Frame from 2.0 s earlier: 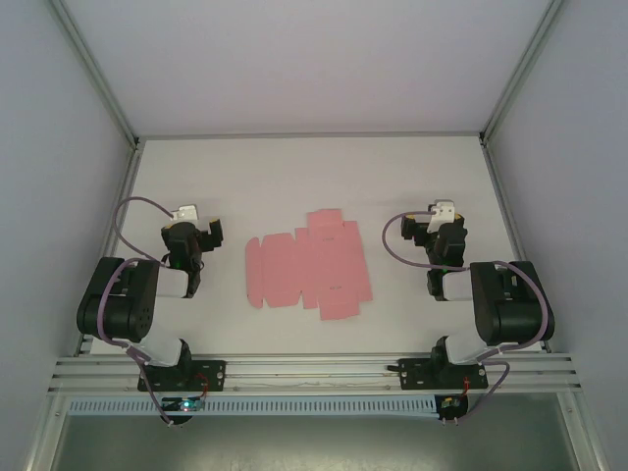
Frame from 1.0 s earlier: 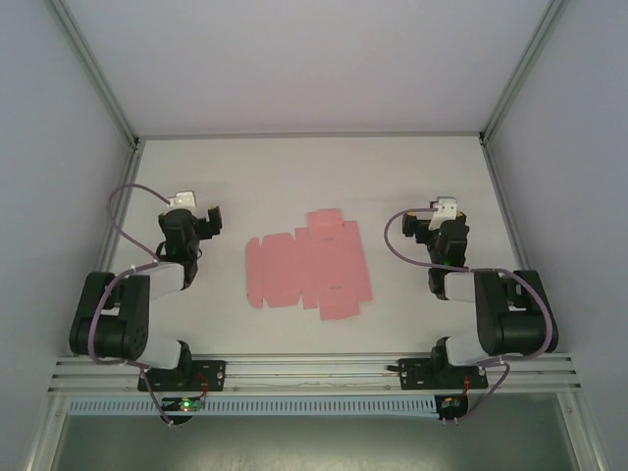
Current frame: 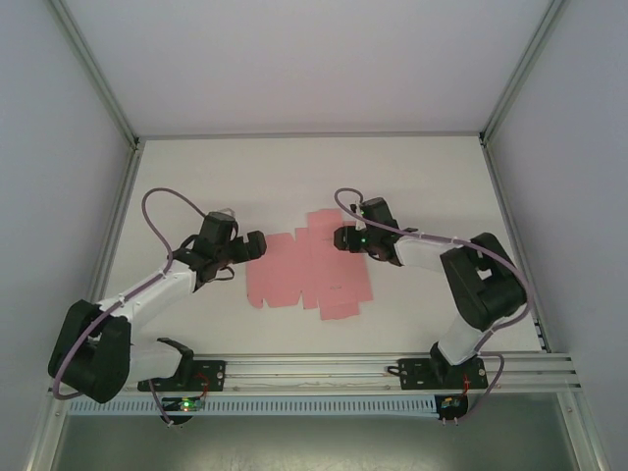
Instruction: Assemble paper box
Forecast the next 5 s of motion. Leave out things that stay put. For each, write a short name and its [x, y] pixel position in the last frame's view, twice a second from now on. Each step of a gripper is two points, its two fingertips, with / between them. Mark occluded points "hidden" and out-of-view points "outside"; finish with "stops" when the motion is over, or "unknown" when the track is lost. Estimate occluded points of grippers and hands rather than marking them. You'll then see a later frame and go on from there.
pink paper box: [312, 265] [314, 260] [315, 255] [317, 254] [317, 256] [311, 252] [302, 243] [293, 234] [293, 231] [295, 230] [305, 237]
robot's left gripper: [229, 248]/[261, 241] [247, 264]/[274, 254] [256, 260]/[277, 250] [269, 247]/[280, 242] [273, 249]/[274, 249] [267, 250]/[268, 250] [261, 247]/[261, 247] [246, 244]/[247, 244] [245, 244]/[246, 244] [243, 244]/[244, 244] [212, 260]/[238, 247]
robot's right gripper: [336, 236]/[349, 236] [344, 235]/[354, 236] [347, 230]/[356, 232] [348, 230]/[356, 231] [346, 232]/[357, 234] [349, 232]/[365, 234] [341, 243]/[355, 243] [334, 238]/[340, 237] [335, 231]/[337, 228] [341, 228]/[342, 228] [343, 237]/[343, 237]

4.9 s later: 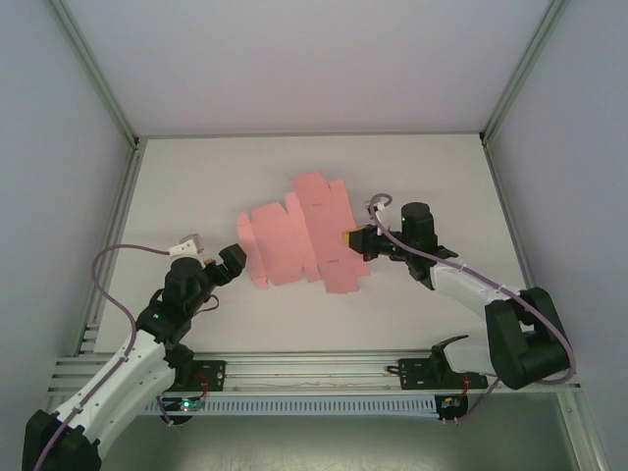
pink paper box: [305, 236] [302, 240] [307, 244] [313, 265] [317, 278] [319, 283] [320, 283] [323, 283] [321, 275] [314, 265] [308, 258]
robot's left gripper: [215, 260]/[240, 248] [212, 262]/[239, 249] [217, 258]/[245, 246] [241, 219]/[270, 211] [268, 206]/[295, 217] [285, 210]/[299, 225] [289, 225]/[296, 237] [296, 231]/[298, 236] [300, 225]/[300, 226] [306, 214]/[306, 214] [308, 209]/[308, 209]
robot's right gripper: [343, 234]/[343, 234] [338, 232]/[340, 231] [340, 229]/[344, 226] [329, 232]/[330, 229] [328, 230]/[329, 229] [329, 237]/[329, 237] [330, 237]/[330, 237] [332, 237]/[332, 237] [333, 229]/[333, 229] [333, 223]/[334, 222] [331, 220]/[332, 219]

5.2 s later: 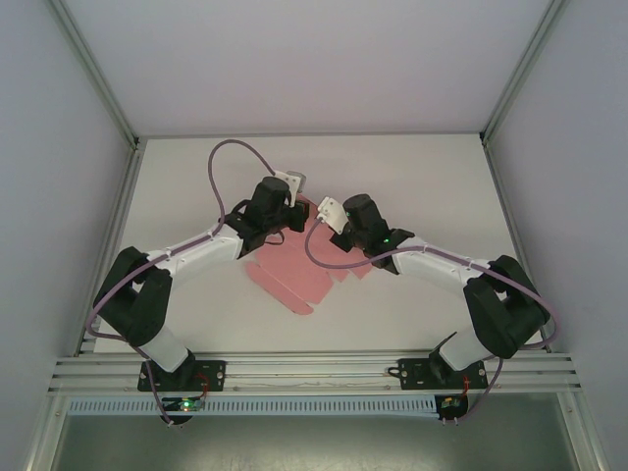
pink paper box: [306, 255] [306, 253] [305, 251] [304, 248] [303, 249] [303, 247] [304, 248] [307, 249] [309, 250] [314, 256] [319, 262]
robot's left gripper: [308, 207]/[308, 207] [301, 209]/[309, 210] [259, 219]/[292, 224] [232, 233]/[261, 230] [252, 227]/[273, 227] [264, 224]/[276, 225] [273, 220]/[273, 220] [273, 222]/[273, 222] [279, 229]/[279, 229] [286, 232]/[286, 233] [301, 241]/[302, 241]
robot's right gripper: [331, 219]/[331, 218] [328, 218]/[328, 217] [330, 211]/[330, 211] [332, 212]/[332, 212] [330, 213]/[330, 212] [330, 213]/[330, 213] [332, 213]/[332, 213] [339, 211]/[339, 211] [342, 212]/[342, 212] [342, 212]/[342, 212] [339, 224]/[339, 223]

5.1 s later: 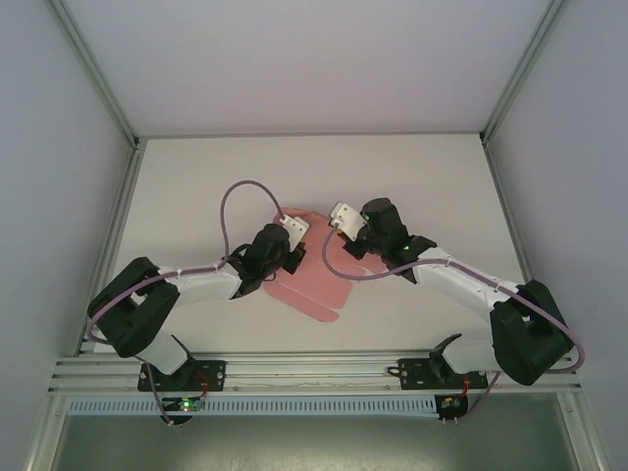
pink paper box: [320, 263] [321, 265] [317, 263] [315, 266] [314, 270] [317, 270] [320, 272] [325, 275] stops
robot's left gripper: [303, 242]/[303, 242] [311, 245]/[315, 247] [295, 235]/[324, 252] [242, 219]/[278, 224] [212, 228]/[244, 217] [249, 222]/[276, 218] [272, 230]/[286, 231] [285, 243]/[295, 249] [289, 249]/[298, 256] [291, 252]/[300, 259] [290, 258]/[299, 265]
robot's right gripper: [339, 226]/[339, 226] [340, 226]/[340, 225] [335, 219]/[335, 219] [330, 223]/[330, 223] [325, 228]/[325, 227] [327, 228]/[327, 228] [329, 230]/[329, 230] [330, 232]/[330, 232] [329, 234]/[329, 234] [327, 237]/[327, 237] [325, 239]/[325, 239]

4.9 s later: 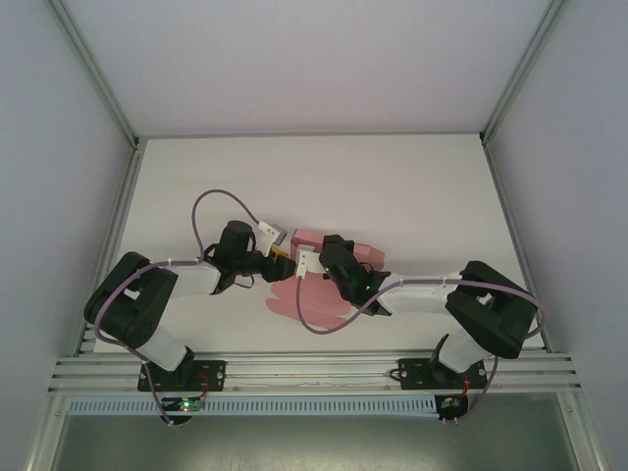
pink paper box: [323, 278] [322, 279] [323, 279] [324, 277] [326, 271] [327, 266] [327, 264] [325, 261] [320, 256] [315, 252] [312, 252]
robot's left gripper: [290, 257]/[300, 265] [289, 255]/[298, 263] [295, 254]/[300, 259] [298, 248]/[303, 252] [307, 239]/[308, 239] [307, 234]/[307, 235] [307, 232]/[308, 232] [309, 234]/[309, 234] [308, 234]/[309, 234] [293, 229]/[293, 229] [281, 226]/[281, 226]
robot's right gripper: [326, 238]/[326, 238] [326, 241]/[326, 240] [328, 242]/[328, 242] [329, 242]/[329, 242] [335, 239]/[335, 239] [337, 235]/[337, 235] [338, 232]/[338, 232] [336, 235]/[337, 233] [332, 248]/[336, 235] [336, 259]/[349, 226] [372, 201]/[411, 183]

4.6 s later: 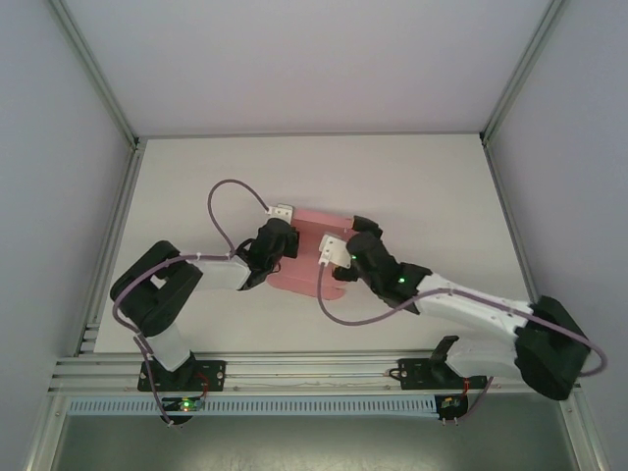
pink paper box: [314, 251] [312, 252] [309, 253] [307, 253] [310, 251] [314, 247] [317, 243] [316, 238] [315, 231] [316, 228] [315, 234]
robot's left gripper: [292, 228]/[292, 228] [280, 225]/[281, 225] [278, 232]/[279, 232] [279, 231]/[279, 231] [281, 231]/[281, 231] [285, 229]/[285, 229] [290, 228]/[290, 228] [281, 219]/[282, 219] [280, 209]/[280, 209] [281, 212]/[281, 211] [283, 216]/[283, 216]
robot's right gripper: [336, 256]/[350, 223] [375, 197]/[415, 181] [353, 203]/[385, 188] [346, 218]/[374, 201] [333, 224]/[359, 206] [331, 211]/[357, 202] [334, 208]/[363, 205] [371, 209]/[404, 206] [374, 221]/[403, 219] [366, 216]/[394, 211] [350, 219]/[375, 210]

